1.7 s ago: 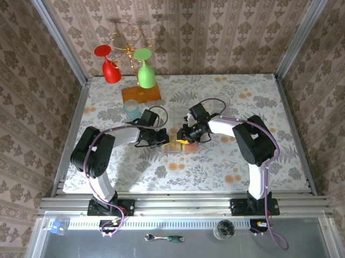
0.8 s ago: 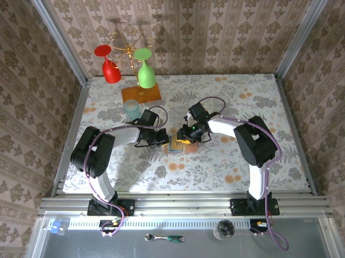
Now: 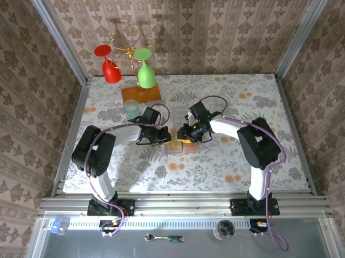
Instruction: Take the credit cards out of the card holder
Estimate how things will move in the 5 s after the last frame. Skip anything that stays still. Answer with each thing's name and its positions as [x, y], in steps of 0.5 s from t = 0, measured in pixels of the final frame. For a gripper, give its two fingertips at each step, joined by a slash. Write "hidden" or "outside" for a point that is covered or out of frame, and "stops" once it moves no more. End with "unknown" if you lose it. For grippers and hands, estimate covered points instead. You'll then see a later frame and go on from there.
gold credit card: [176, 143] [176, 143] [176, 143] [177, 143] [176, 142] [176, 142] [176, 143] [176, 144] [183, 144] [186, 133] [188, 119]
robot's left gripper: [170, 140]/[170, 140] [170, 142]/[170, 142] [170, 142]/[170, 142] [169, 141]/[169, 141] [168, 140]/[168, 140] [170, 140]/[170, 140] [170, 141]/[170, 141] [169, 142]/[169, 142] [169, 142]/[169, 142] [163, 143]/[167, 142] [165, 142]/[168, 141]
robot's right gripper: [178, 139]/[183, 140] [178, 141]/[181, 142] [179, 141]/[182, 142] [180, 140]/[184, 141] [182, 140]/[186, 141] [180, 139]/[183, 140] [179, 141]/[181, 142] [181, 142]/[181, 142] [186, 141]/[186, 141] [189, 129]/[189, 129] [189, 117]/[189, 117]

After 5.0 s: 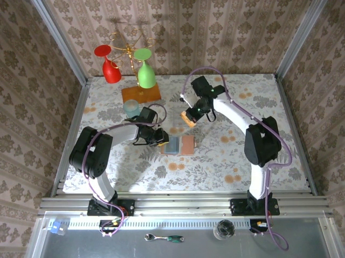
robot's left gripper: [165, 142]/[168, 141] [163, 140]/[166, 139] [155, 137]/[158, 135] [155, 136]/[158, 134] [154, 136]/[158, 134] [155, 136]/[158, 134] [164, 137]/[164, 137] [162, 146]/[162, 146] stops
robot's right gripper: [189, 117]/[189, 117] [186, 110]/[186, 110] [186, 114]/[186, 114] [185, 121]/[185, 121] [185, 119]/[185, 117] [186, 110]/[186, 110] [186, 117]/[187, 116] [180, 131]/[181, 131] [173, 136]/[176, 137] [174, 136]/[176, 137] [171, 138]/[176, 140]

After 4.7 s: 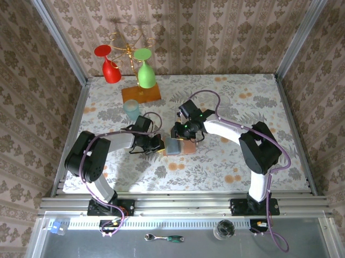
robot's left gripper: [164, 148]/[164, 148] [163, 148]/[163, 148] [163, 147]/[163, 147] [163, 147]/[163, 147] [163, 142]/[164, 142] [170, 142]/[172, 140] [173, 142]/[175, 141] [176, 139]/[179, 137] [186, 140]/[191, 137] [174, 134]/[178, 131] [166, 143]/[168, 143]
robot's right gripper: [173, 137]/[176, 137] [170, 140]/[175, 142] [170, 141]/[175, 143] [176, 143]/[180, 145] [177, 143]/[180, 144] [177, 143]/[180, 144] [177, 143]/[180, 144] [183, 132]/[186, 134] [192, 129]/[195, 131] [185, 134]/[188, 136] [176, 139]/[179, 141]

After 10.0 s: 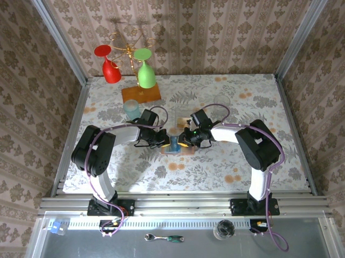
blue credit card: [175, 144] [178, 143] [185, 143] [186, 133] [191, 125] [189, 110] [187, 112] [186, 115] stops
robot's left gripper: [169, 144]/[169, 144] [169, 144]/[169, 144] [169, 144]/[169, 144] [168, 141]/[168, 141] [162, 136]/[163, 136] [161, 134]/[161, 134] [161, 133]/[161, 133] [161, 134]/[161, 133] [161, 134]/[161, 134] [162, 135]/[162, 135] [161, 139]/[162, 139]
robot's right gripper: [179, 142]/[180, 143] [182, 141]/[182, 141] [188, 140]/[188, 140] [188, 131]/[188, 131] [192, 123]/[192, 123] [189, 105]/[189, 105] [188, 110]/[188, 110] [187, 108]/[187, 107] [187, 109]/[187, 109] [186, 108]/[186, 107] [181, 113]/[182, 112]

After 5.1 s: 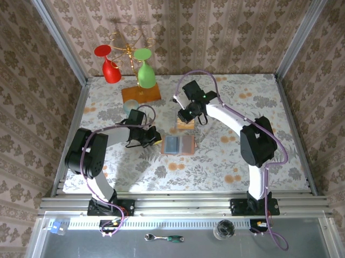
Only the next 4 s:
robot's left gripper: [161, 140]/[162, 140] [164, 144]/[164, 144] [163, 145]/[163, 145] [163, 145]/[163, 145] [163, 145]/[163, 145] [163, 145]/[163, 145] [163, 145]/[163, 145] [163, 145]/[163, 145] [168, 137]/[169, 136]
robot's right gripper: [181, 117]/[183, 116] [180, 130]/[182, 129] [172, 137]/[173, 137] [168, 139]/[172, 140] [167, 141]/[173, 143] [169, 144]/[174, 146] [172, 142]/[178, 144] [174, 143]/[180, 145] [177, 144]/[180, 145]

